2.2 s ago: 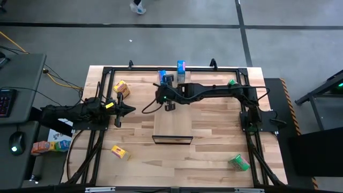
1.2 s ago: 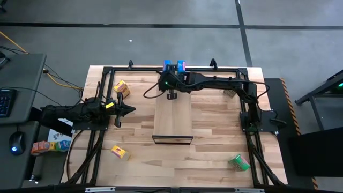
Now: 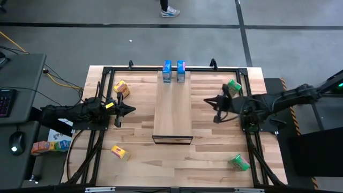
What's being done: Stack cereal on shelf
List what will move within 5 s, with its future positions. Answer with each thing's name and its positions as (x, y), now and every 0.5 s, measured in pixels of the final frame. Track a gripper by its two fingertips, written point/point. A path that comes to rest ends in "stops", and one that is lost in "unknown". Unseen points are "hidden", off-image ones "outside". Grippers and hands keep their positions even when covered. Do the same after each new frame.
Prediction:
yellow cereal box: (122, 90) (122, 90) (122, 90) (122, 90) (122, 90) (122, 90) (126, 87) (133, 83) (143, 83) (161, 94) (166, 94)
robot's left gripper: (136, 109)/(136, 109) (136, 109)/(136, 109) (132, 97)/(132, 97) (124, 80)/(129, 84) (119, 79)/(124, 83) (118, 81)/(124, 86) (119, 87)/(125, 91) (123, 89)/(125, 90) (139, 81)/(141, 82) (158, 93)/(160, 95) (161, 90)/(162, 93)
robot's right gripper: (204, 100)/(204, 100) (200, 100)/(200, 100) (203, 84)/(207, 79) (202, 85)/(208, 77) (202, 87)/(207, 79) stops

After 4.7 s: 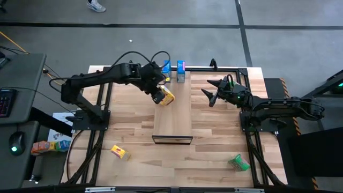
robot's left gripper: (160, 93)/(162, 95) (162, 89)/(164, 93) (164, 84)/(167, 90) (156, 80)/(158, 85) (153, 89)/(153, 89) (159, 86)/(159, 86) (161, 91)/(161, 91) (162, 97)/(162, 97) (161, 92)/(161, 92) (160, 90)/(160, 90) (157, 89)/(157, 89)
robot's right gripper: (201, 89)/(206, 81) (201, 89)/(206, 81) (201, 89)/(206, 81) (200, 94)/(203, 86) (192, 100)/(192, 99) (174, 103)/(174, 103) (173, 95)/(173, 95) (173, 91)/(173, 91) (172, 90)/(172, 90) (172, 98)/(172, 98) (174, 97)/(174, 97)

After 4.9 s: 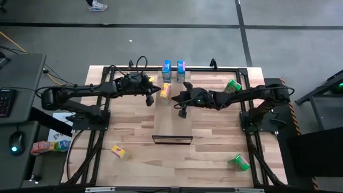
robot's left gripper: (160, 89)/(160, 89) (147, 85)/(147, 85) (145, 87)/(145, 87) (146, 90)/(146, 96) (147, 111)/(141, 122) (132, 141)/(126, 151) (125, 148)/(119, 159) (124, 147)/(119, 157) (124, 145)/(120, 156) (125, 146)/(123, 156) (129, 150)/(127, 154)
robot's right gripper: (171, 99)/(171, 99) (197, 95)/(197, 95) (204, 98)/(204, 98) stops

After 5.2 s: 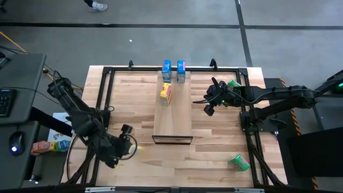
yellow cereal box: (127, 147) (158, 123) (172, 113) (175, 112) (178, 111) (177, 111) (176, 110) (175, 109) (174, 108) (173, 107) (175, 103)
robot's left gripper: (135, 147)/(134, 151) (164, 110)/(163, 115) (175, 111)/(174, 115) (181, 103)/(180, 113) (180, 99)/(178, 109) (153, 95)/(152, 107) (140, 94)/(141, 105) stops
robot's right gripper: (204, 97)/(204, 97) (203, 97)/(203, 97) (200, 99)/(201, 99) (200, 98)/(200, 98) (200, 98)/(200, 98) (192, 98)/(193, 96) (179, 111)/(180, 100) (176, 111)/(178, 100) (175, 113)/(177, 102) (178, 114)/(180, 103) (183, 108)/(183, 104)

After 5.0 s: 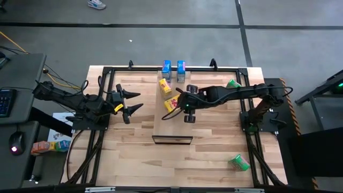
yellow cereal box: (175, 103) (176, 110) (175, 113) (176, 113) (177, 113) (177, 113) (177, 113) (177, 113) (182, 112) (191, 112) (183, 112)
robot's right gripper: (183, 108)/(183, 104) (182, 116)/(182, 116) (181, 113)/(181, 112) (188, 118)/(188, 110) (192, 110)/(193, 110) (188, 110)/(188, 110) (186, 111)/(186, 111) (187, 111)/(187, 111) (188, 112)/(188, 112) stops

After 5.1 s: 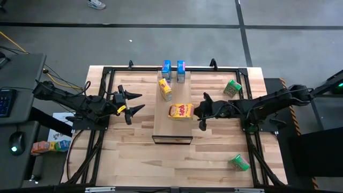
yellow cereal box: (181, 112) (177, 110) (176, 110) (172, 110) (169, 113) (169, 113) (169, 113) (168, 113) (169, 113) (170, 112) (171, 112)
robot's left gripper: (142, 95)/(145, 105) (142, 95)/(145, 105) (142, 95)/(145, 104) (142, 95)/(145, 104) (144, 97)/(147, 106) (158, 106)/(158, 107) (160, 110)/(160, 110) (159, 111)/(159, 111) (158, 110)/(158, 110) (163, 111)/(163, 111) (167, 112)/(167, 112)
robot's right gripper: (189, 111)/(189, 111) (186, 109)/(186, 109) (185, 106)/(185, 106) (183, 104)/(183, 104) (181, 107)/(181, 107) (182, 109)/(182, 109) (184, 113)/(184, 113) (182, 114)/(182, 114) (178, 113)/(178, 113) (175, 111)/(175, 111) (175, 109)/(175, 109)

